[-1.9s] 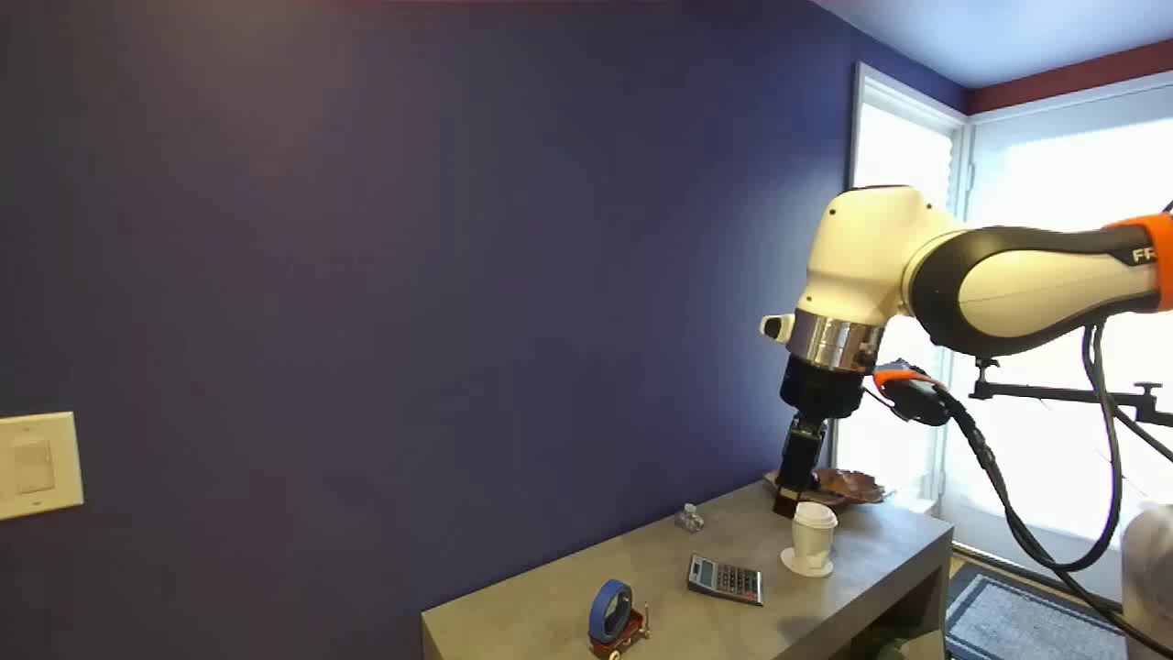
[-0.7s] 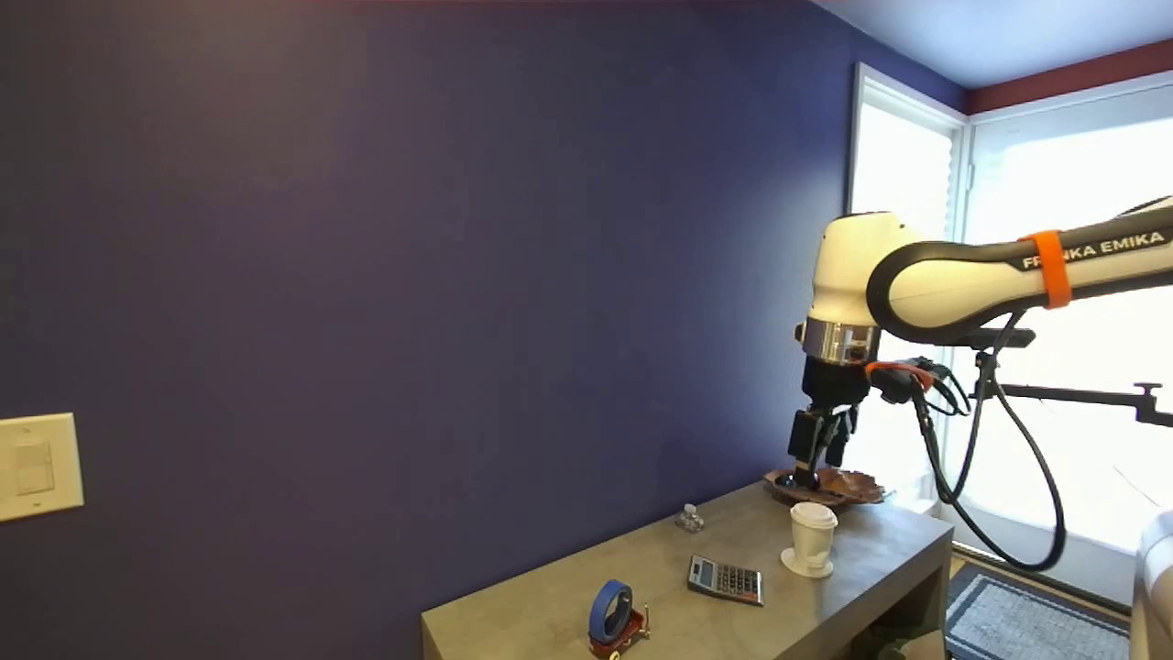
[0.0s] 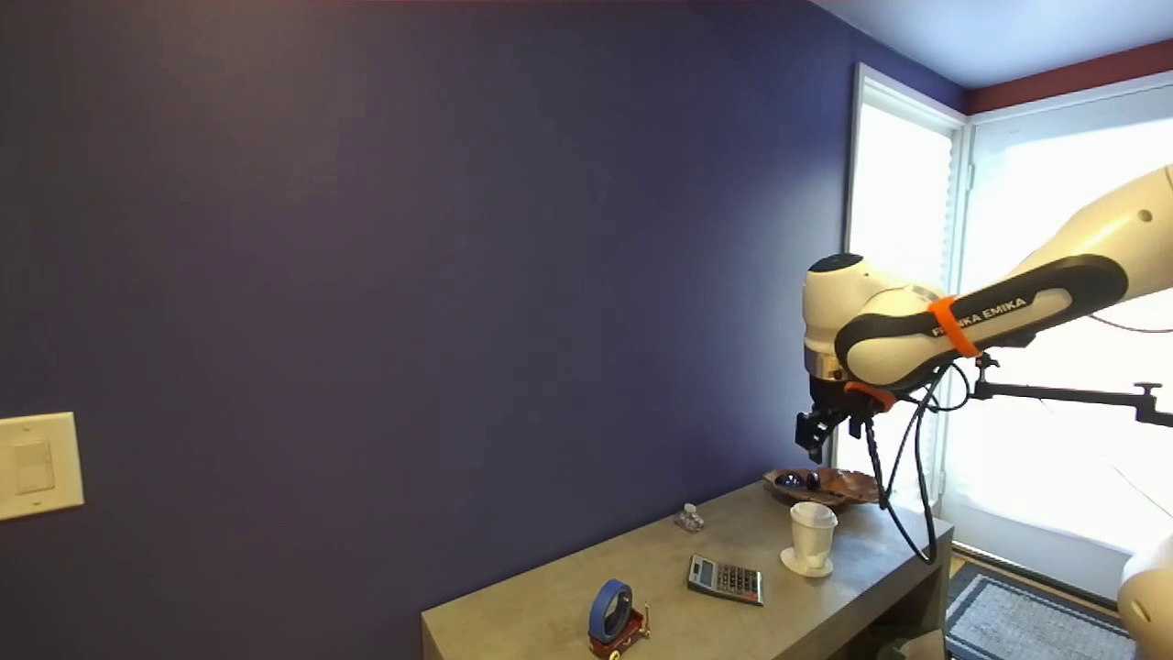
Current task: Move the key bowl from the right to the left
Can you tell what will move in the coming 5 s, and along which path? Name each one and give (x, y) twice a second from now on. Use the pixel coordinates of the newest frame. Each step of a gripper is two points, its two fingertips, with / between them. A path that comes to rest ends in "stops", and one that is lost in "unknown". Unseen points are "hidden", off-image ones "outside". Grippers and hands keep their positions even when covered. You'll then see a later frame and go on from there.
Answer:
gripper: (853, 436)/(817, 458) (835, 430)/(799, 452) (837, 424)/(801, 445) (830, 426)/(799, 448) (814, 447)/(785, 467) (812, 445)/(783, 465) (804, 451)/(776, 471) (793, 471)/(766, 490) (796, 482)/(770, 501) stops

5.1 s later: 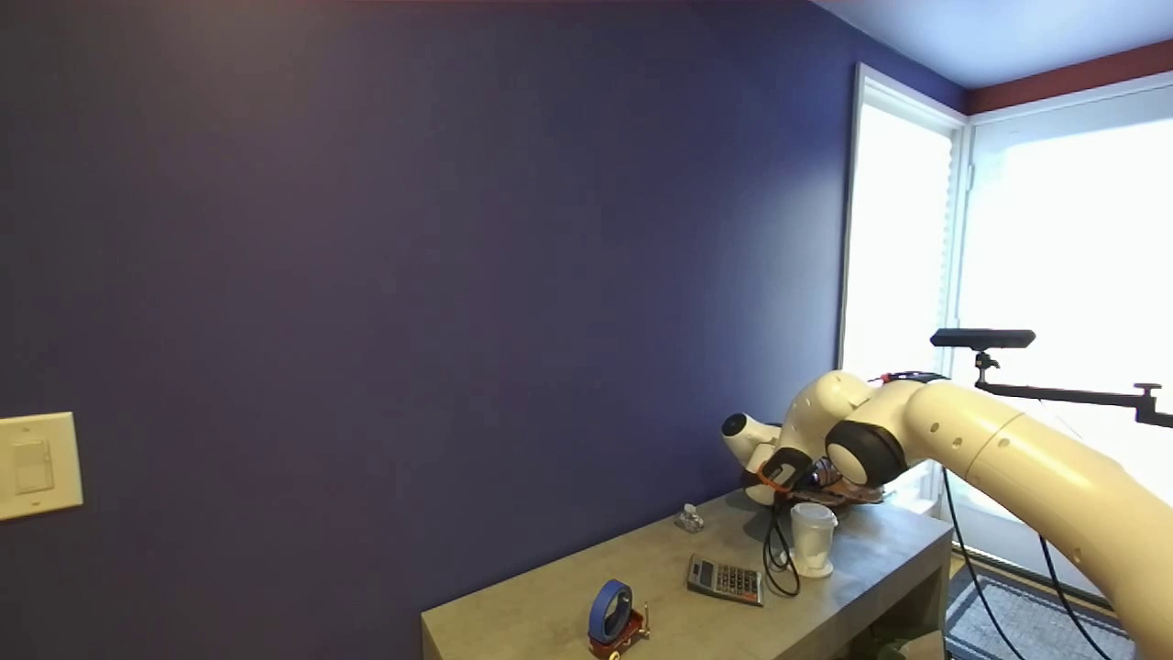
brown wooden key bowl: (828, 490) (834, 492) (837, 493) (834, 488) (823, 473) (809, 450) (793, 422) (760, 407) (725, 397) (718, 393) (650, 376)
gripper: (797, 489)/(780, 505) (794, 492)/(789, 497) (792, 485)/(789, 488) (785, 483)/(783, 486) (776, 470)/(774, 473) (768, 453)/(766, 457) (745, 432)/(744, 436) (699, 410)/(698, 416) (669, 412)/(668, 418) (669, 413)/(668, 419) (602, 384)/(602, 390)

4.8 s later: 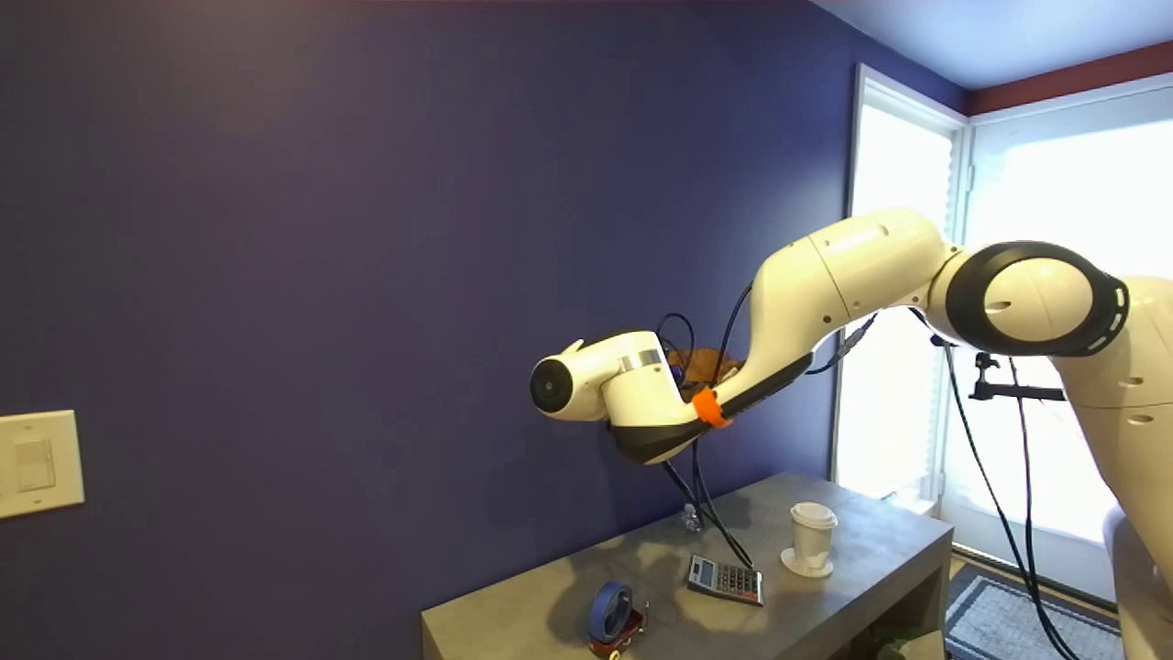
brown wooden key bowl: (680, 378) (609, 375) (585, 391) (575, 398) (571, 401) (551, 429) (532, 475) (521, 522) (514, 565) (513, 594) (517, 607)
gripper: (635, 395)/(634, 400) (562, 389)/(562, 395) (539, 405)/(539, 411) (534, 413)/(533, 419) (530, 413)/(530, 420) (504, 443)/(503, 450) (489, 490)/(489, 498) (468, 535)/(467, 543) (462, 587)/(461, 595) (460, 615)/(459, 623) (468, 630)/(467, 639)

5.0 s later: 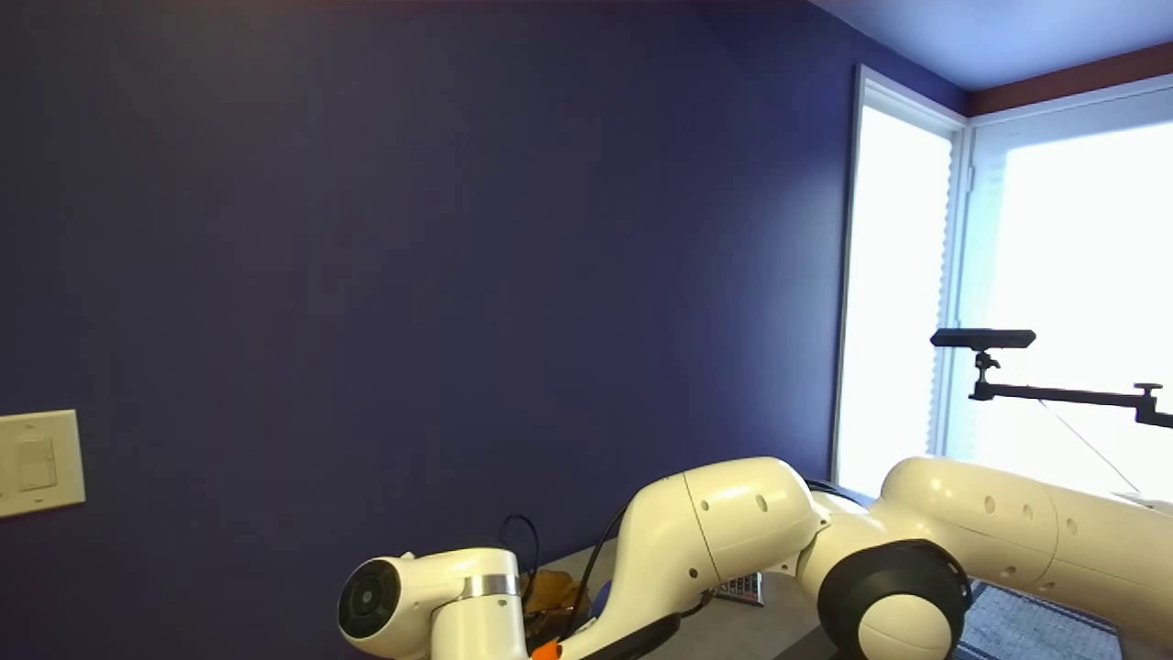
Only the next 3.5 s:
gripper: (468, 630)/(467, 639) (473, 629)/(472, 639) (479, 618)/outside (475, 597)/(471, 658) (473, 591)/(465, 651) (480, 594)/(468, 654) (452, 592)/(437, 652) (409, 584)/(387, 645)

